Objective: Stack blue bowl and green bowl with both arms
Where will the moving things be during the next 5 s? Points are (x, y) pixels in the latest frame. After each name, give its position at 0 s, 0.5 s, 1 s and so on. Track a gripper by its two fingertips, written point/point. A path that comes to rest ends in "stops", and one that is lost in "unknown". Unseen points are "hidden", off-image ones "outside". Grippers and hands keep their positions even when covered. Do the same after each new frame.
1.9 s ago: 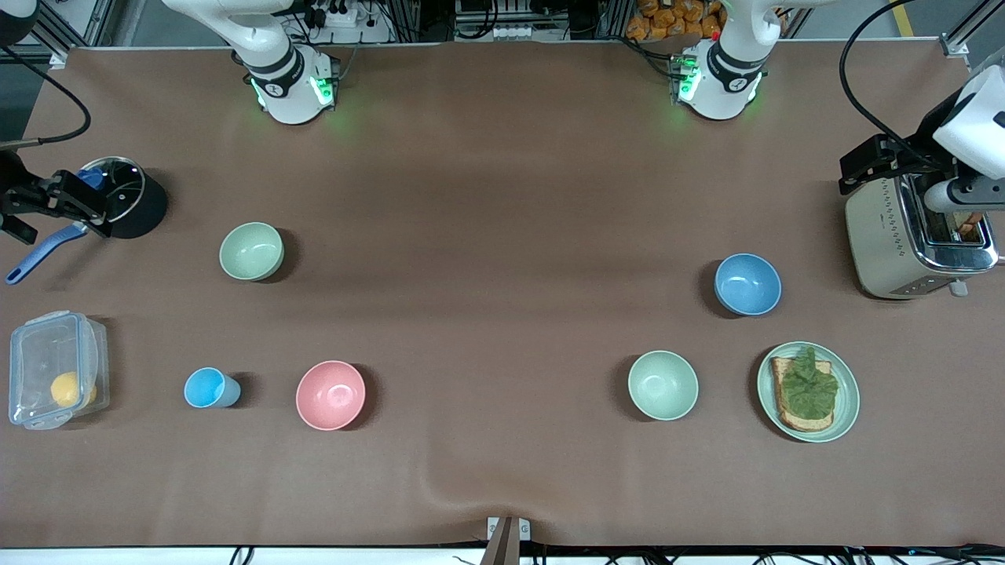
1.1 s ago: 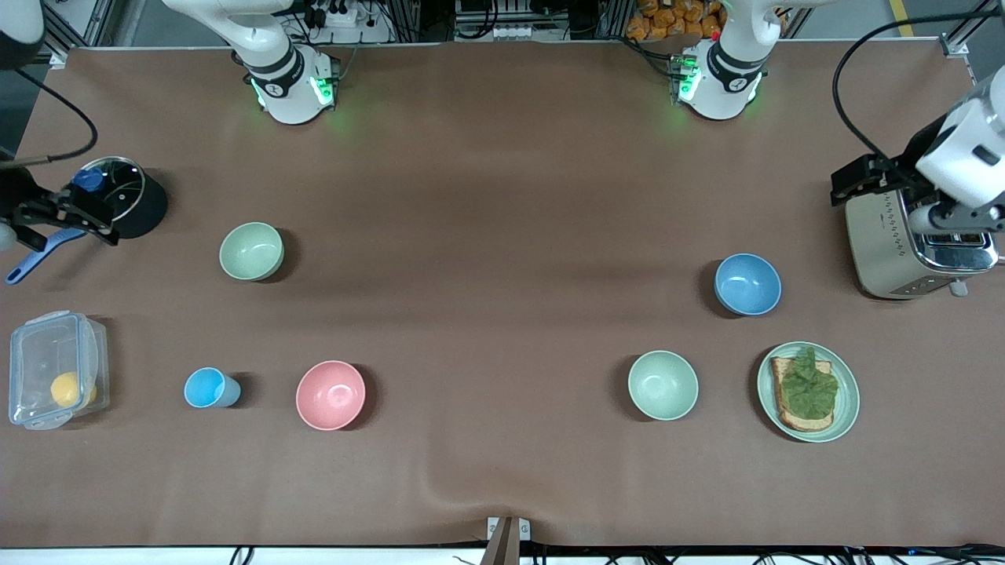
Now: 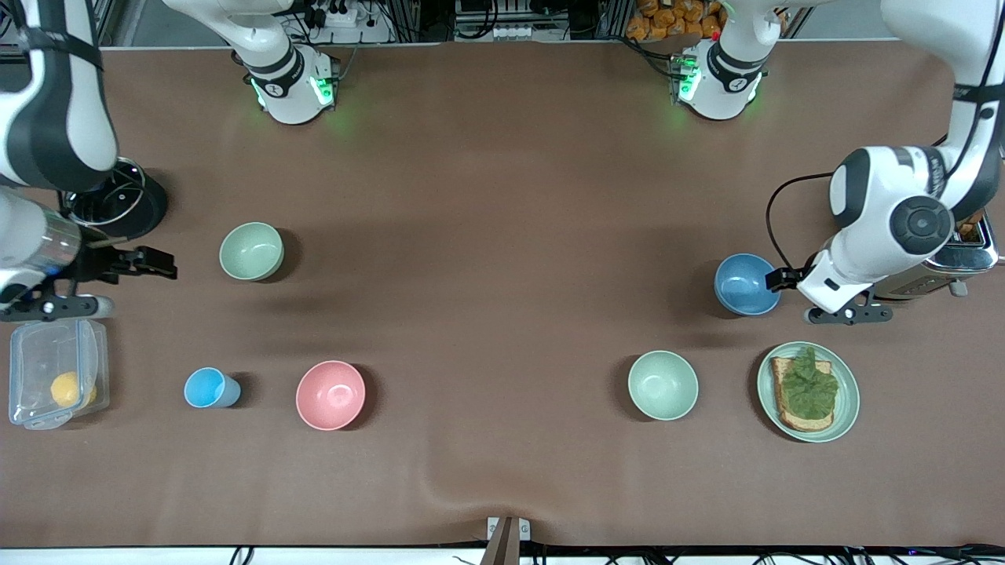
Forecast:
green bowl: (251, 251) (251, 251) (251, 251) (251, 251) (252, 251) (268, 254) (290, 256) (337, 254) (423, 251) (473, 242) (497, 240)
blue bowl: (748, 284) (748, 284) (748, 284) (748, 284) (749, 286) (753, 292) (756, 297) (757, 301) (732, 300) (687, 296) (659, 291)
robot's left gripper: (775, 289)/(822, 287) (768, 288)/(810, 285) (766, 286)/(798, 284) (771, 285)/(786, 284) (777, 286)/(779, 285) (780, 291)/(783, 291) (788, 297)/(790, 296) (789, 301)/(792, 301) (764, 301)/(767, 301) (722, 297)/(725, 297) (691, 290)/(693, 290)
robot's right gripper: (120, 279)/(174, 274) (153, 296)/(200, 285) (183, 291)/(223, 277) (203, 285)/(236, 271) (209, 280)/(235, 269) (227, 272)/(229, 272) (259, 264)/(261, 263) (312, 255)/(314, 255) (397, 244)/(399, 245) (449, 233)/(451, 234) (473, 234)/(475, 234)

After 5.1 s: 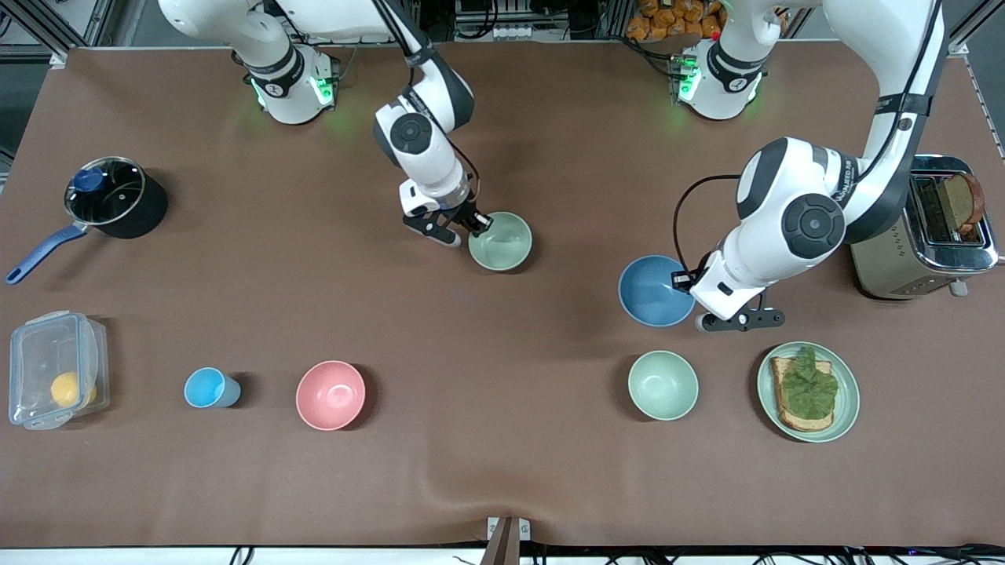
blue bowl: (656, 290) (653, 296) (638, 288) (605, 276) (575, 266) (548, 256) (521, 245) (502, 235) stops
robot's left gripper: (689, 290)/(692, 290) (686, 294)/(689, 294) (674, 289)/(677, 289) (636, 272)/(639, 272) (602, 257)/(605, 256) (573, 249)/(575, 249) (551, 238)/(553, 237) (530, 229)/(532, 228) (530, 227)/(532, 226) (530, 229)/(532, 228) (516, 236)/(542, 230)
robot's right gripper: (475, 233)/(477, 234) (477, 231)/(489, 237) (465, 223)/(495, 243) (452, 219)/(474, 250) (442, 226)/(456, 262) (453, 231)/(463, 268) stops

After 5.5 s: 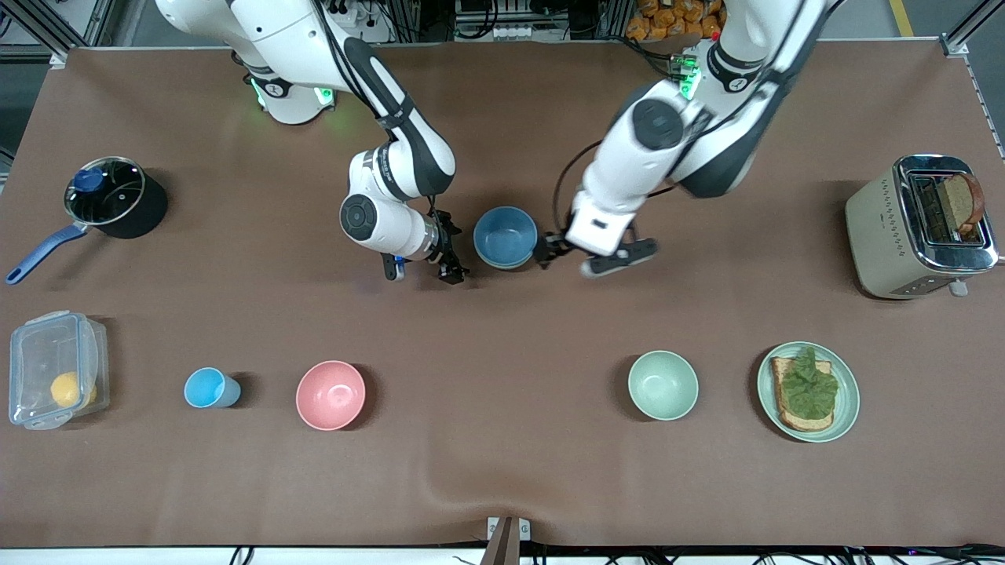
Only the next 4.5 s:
robot's left gripper: (545, 266)/(586, 252) (676, 251)/(730, 243) (785, 247)/(844, 239) (800, 248)/(860, 239) (802, 248)/(863, 238) (808, 227)/(872, 215) (809, 209)/(872, 199) (827, 205)/(891, 199) stops
robot's right gripper: (459, 233)/(466, 270) (435, 231)/(448, 267) (358, 227)/(382, 260) (277, 233)/(313, 259) (193, 232)/(237, 248) (138, 222)/(192, 238) (133, 230)/(188, 242) (45, 269)/(109, 261) (83, 228)/(143, 231) (102, 216)/(160, 220)

